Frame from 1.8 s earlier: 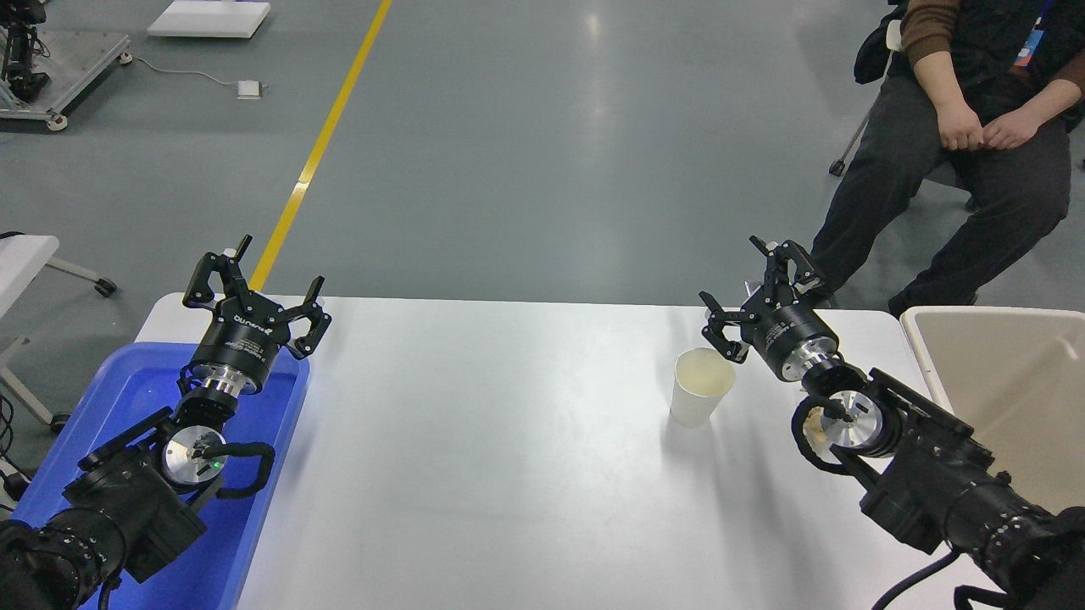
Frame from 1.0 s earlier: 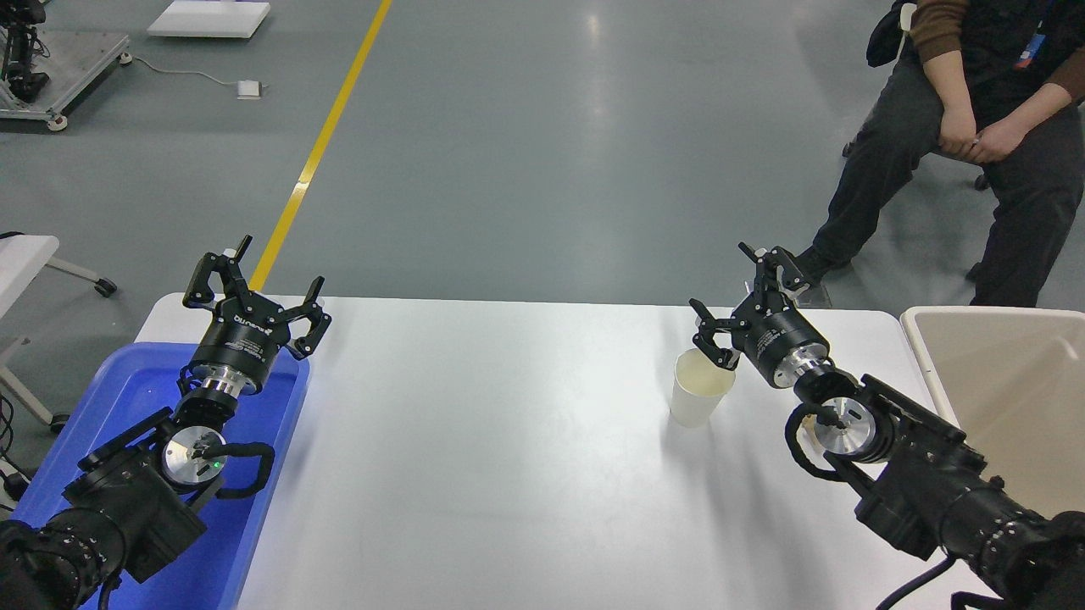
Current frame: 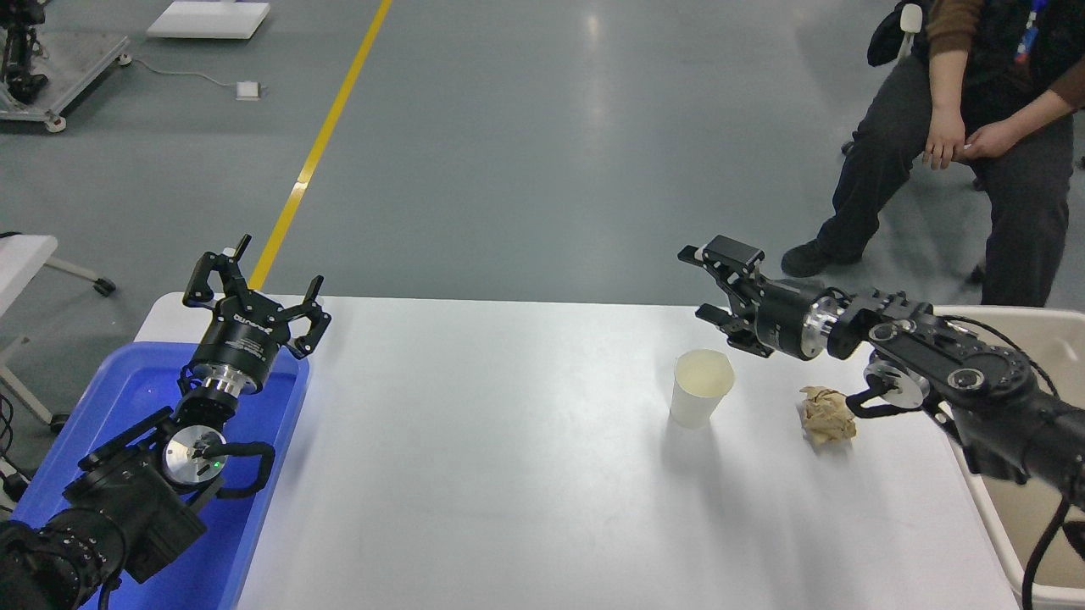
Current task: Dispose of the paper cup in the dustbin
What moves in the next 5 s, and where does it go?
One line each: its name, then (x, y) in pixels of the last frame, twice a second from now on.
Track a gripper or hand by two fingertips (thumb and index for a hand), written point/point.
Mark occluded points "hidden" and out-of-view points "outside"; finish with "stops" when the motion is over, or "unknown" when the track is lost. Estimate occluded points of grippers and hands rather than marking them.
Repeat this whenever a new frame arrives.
white paper cup: (700, 386) (700, 386) (700, 386) (700, 386) (700, 386) (700, 386) (702, 388) (684, 381) (687, 370) (715, 327) (773, 237)
human hand on the left: (960, 151)/(946, 168) (955, 149)/(943, 163) (952, 148)/(941, 160) (950, 151)/(940, 160) (939, 147)/(931, 159) (919, 157)/(912, 169) stops
human hand on the right: (968, 142)/(958, 158) (970, 141)/(964, 157) (965, 147)/(959, 162) (954, 156)/(943, 170) (948, 158)/(938, 175) (955, 172)/(946, 185) stops
robot's right gripper: (680, 251)/(695, 303) (688, 304)/(733, 324) (703, 356)/(754, 355) (698, 367)/(746, 361) (689, 372)/(734, 365) (689, 382)/(730, 375) (707, 389)/(707, 389) (704, 380)/(704, 380) (706, 373)/(706, 373) (741, 329)/(741, 329) (804, 227)/(804, 227)

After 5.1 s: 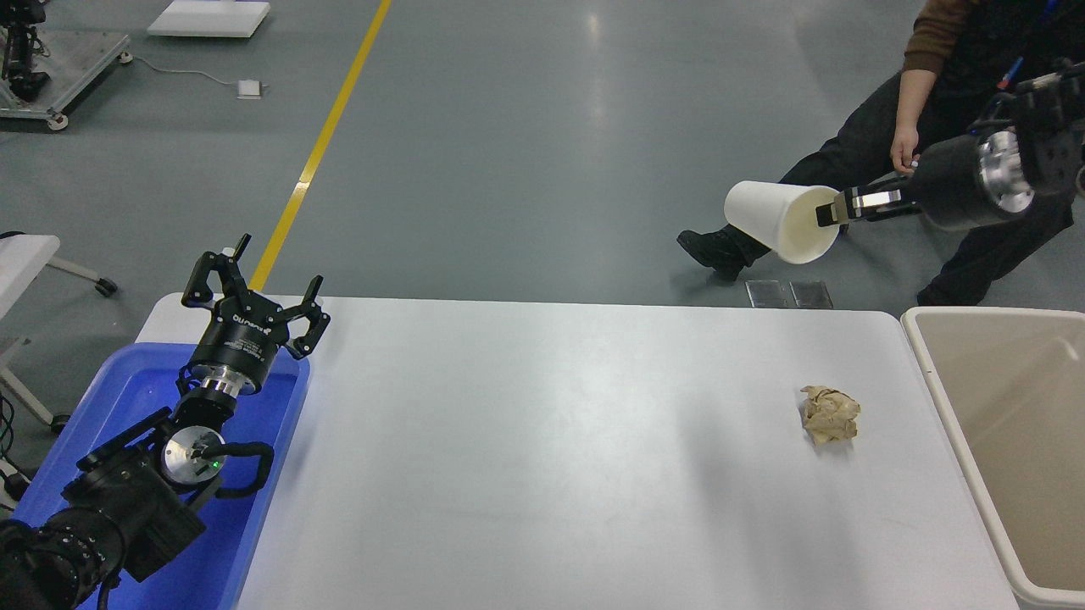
white paper cup: (783, 220) (872, 145) (1064, 141) hidden hidden (1082, 435) (1082, 461) (1068, 488) hidden hidden hidden
robot's right gripper: (820, 207)/(820, 207) (904, 139)/(904, 139) outside outside outside outside outside (1075, 513)/(1070, 524) outside/(1064, 557) outside (1065, 289)/(1021, 352)

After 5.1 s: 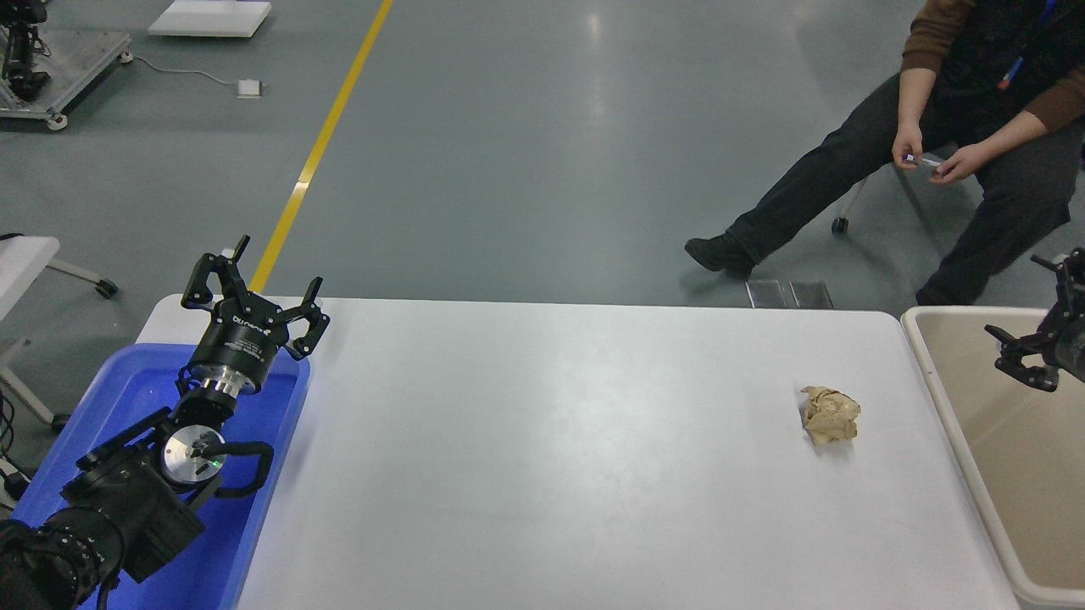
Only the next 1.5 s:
human hand on the left: (917, 156)/(910, 168) (945, 158)/(938, 173) stops
robot's right gripper: (1037, 250)/(990, 313) (884, 160)/(835, 227) (776, 167)/(728, 230) (722, 177)/(665, 232)

